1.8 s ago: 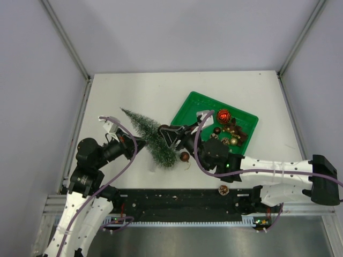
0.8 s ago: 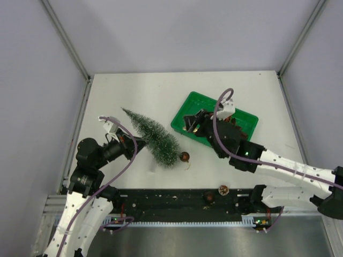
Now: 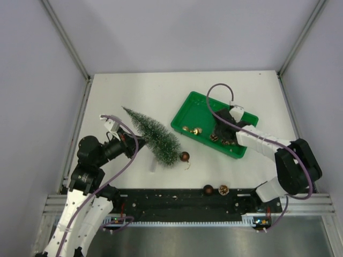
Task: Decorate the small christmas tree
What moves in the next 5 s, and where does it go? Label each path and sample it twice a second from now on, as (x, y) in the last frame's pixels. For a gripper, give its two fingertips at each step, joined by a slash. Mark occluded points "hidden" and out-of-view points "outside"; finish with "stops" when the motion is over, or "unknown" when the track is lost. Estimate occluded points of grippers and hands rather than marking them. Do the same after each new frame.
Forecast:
shiny dark brown bauble: hidden hidden hidden hidden hidden hidden hidden (179, 122) (161, 133) (155, 132) (157, 132)
robot's right gripper: (218, 132)/(226, 135) (214, 129)/(219, 131) (215, 121)/(218, 122) (213, 124)/(220, 127) (216, 123)/(223, 125) (215, 122)/(220, 124) (196, 110)/(201, 111) (177, 121)/(180, 120) (159, 129)/(161, 127) (153, 130)/(156, 128) (155, 129)/(158, 127)

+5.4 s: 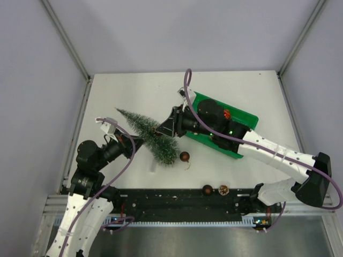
robot's right gripper: (156, 129)/(160, 127) (157, 128)/(161, 126) (155, 124)/(159, 122) (156, 120)/(160, 119) (164, 127)/(167, 126) (161, 126)/(164, 124) (157, 127)/(160, 125) (151, 130)/(154, 128) (159, 131)/(163, 130) (161, 127)/(165, 125) (147, 126)/(150, 124)

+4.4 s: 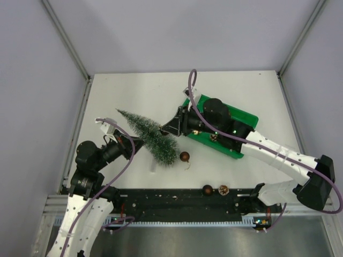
matte brown bauble: (184, 156) (189, 156) (194, 157) (198, 163) stops
shiny dark brown bauble: (165, 131) (158, 131) (155, 132) (161, 134) (164, 135) stops
gold bauble: hidden hidden hidden hidden hidden (234, 141) (234, 141) hidden hidden (212, 137) (187, 151)
robot's right gripper: (162, 128)/(166, 126) (148, 126)/(151, 124) (153, 130)/(157, 128) (158, 133)/(162, 131) (160, 133)/(167, 129) (204, 110)/(216, 111) (233, 131)/(243, 135) (231, 141)/(239, 144) (232, 138)/(237, 139) (212, 131)/(216, 132) (185, 159)/(188, 156)

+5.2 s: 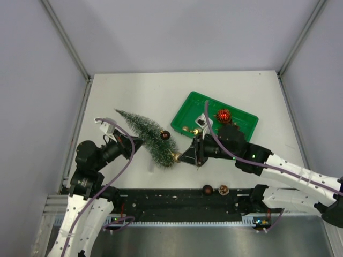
gold bauble: (177, 157) (168, 152) (163, 148) (158, 148) (162, 150) (168, 152) (164, 148) (168, 151) (184, 176) (199, 194) (207, 203)
robot's right gripper: (178, 158)/(181, 156) (168, 152)/(171, 150) (166, 152)/(169, 150) (157, 149)/(160, 147) (163, 152)/(167, 150) (168, 152)/(172, 151) (161, 147)/(165, 146) (166, 150)/(170, 149) (167, 150)/(177, 147) (198, 137)/(207, 137) (214, 138)/(226, 140)

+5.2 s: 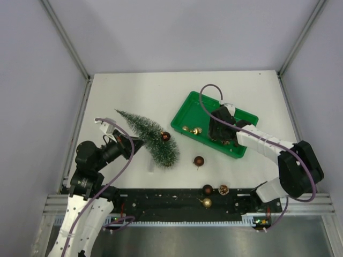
shiny dark brown bauble: (166, 137) (165, 137) (162, 133) stops
robot's right gripper: (211, 135)/(222, 136) (212, 138)/(216, 139) (211, 118)/(214, 119) (208, 133)/(219, 134) (204, 136)/(214, 138) (205, 134)/(208, 135) (209, 111)/(210, 111) (207, 130)/(217, 130) (210, 134)/(219, 133) (210, 131)/(215, 131) (195, 117)/(200, 116)

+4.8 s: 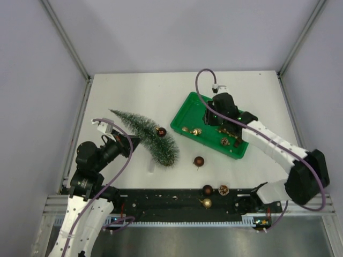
small frosted pine cone: hidden hidden (161, 151) (158, 146) (158, 145) (160, 147) (156, 147) (160, 147) (166, 149) (167, 153) (168, 155)
robot's right gripper: (204, 119)/(210, 118) (180, 134)/(184, 132) (157, 153)/(160, 150) (151, 145)/(155, 142) (155, 147)/(159, 144) (157, 149)/(162, 146) (149, 148)/(154, 145) (156, 145)/(161, 143) (160, 148)/(165, 145) (160, 149)/(168, 145) (176, 145)/(187, 142)

